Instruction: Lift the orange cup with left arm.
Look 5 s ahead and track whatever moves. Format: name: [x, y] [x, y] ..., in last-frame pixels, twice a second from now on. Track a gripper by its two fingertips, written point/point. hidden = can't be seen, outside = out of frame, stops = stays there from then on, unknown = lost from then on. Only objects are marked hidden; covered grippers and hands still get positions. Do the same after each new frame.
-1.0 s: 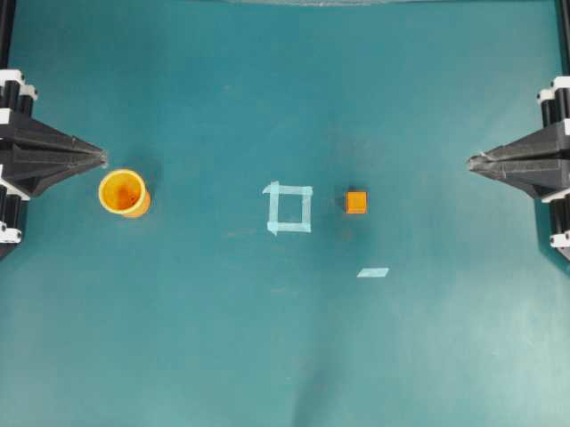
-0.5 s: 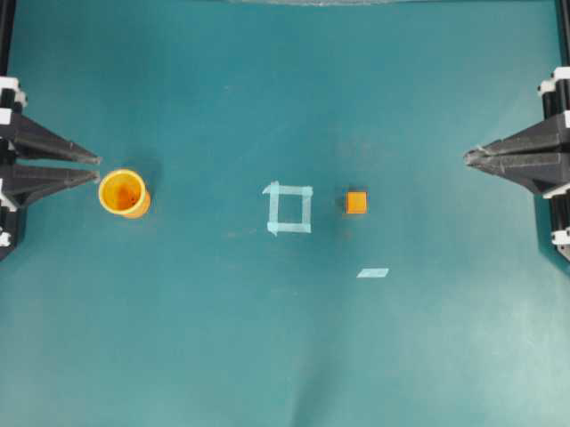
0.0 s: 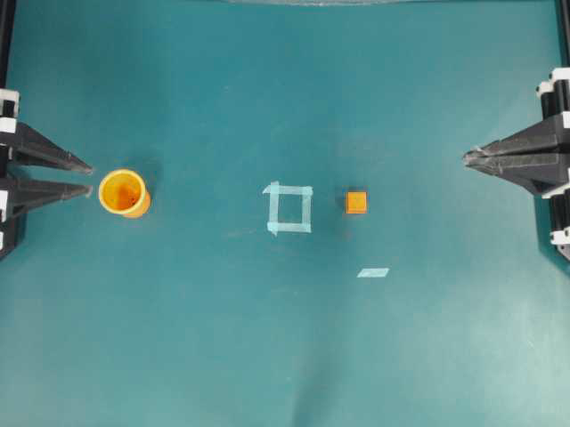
orange cup: [124, 193] [124, 193] [124, 193] [124, 193] [120, 183] [115, 185] [118, 181] [121, 183] [122, 184] [123, 184] [127, 181]
robot's left gripper: [95, 166]/[92, 197] [93, 134]/[96, 181] [101, 136]/[114, 189] [97, 136]/[121, 178] [91, 149]/[116, 190] [93, 159]/[119, 197] [105, 166]/[118, 186] [109, 161]/[121, 179] [107, 163]/[119, 181] [111, 169]/[116, 176] [118, 162]/[123, 170]
robot's right gripper: [467, 175]/[465, 151] [464, 176]/[462, 152] [460, 177]/[458, 154] [453, 180]/[451, 157] [452, 181]/[450, 157] [451, 181]/[449, 158] [448, 182]/[446, 159] stops

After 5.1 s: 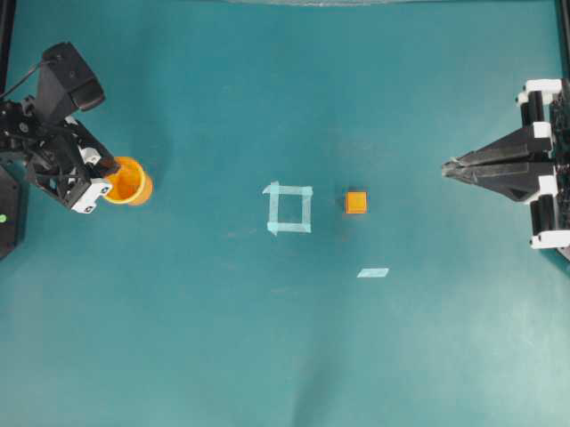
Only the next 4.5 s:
orange cup: [127, 181] [124, 176] [120, 167] [107, 165] [103, 163] [105, 161] stops
robot's left gripper: [118, 162]/[123, 170] [119, 157]/[124, 164] [114, 148]/[119, 156] [99, 143]/[104, 152] [97, 141]/[102, 150] [98, 139]/[103, 148] stops

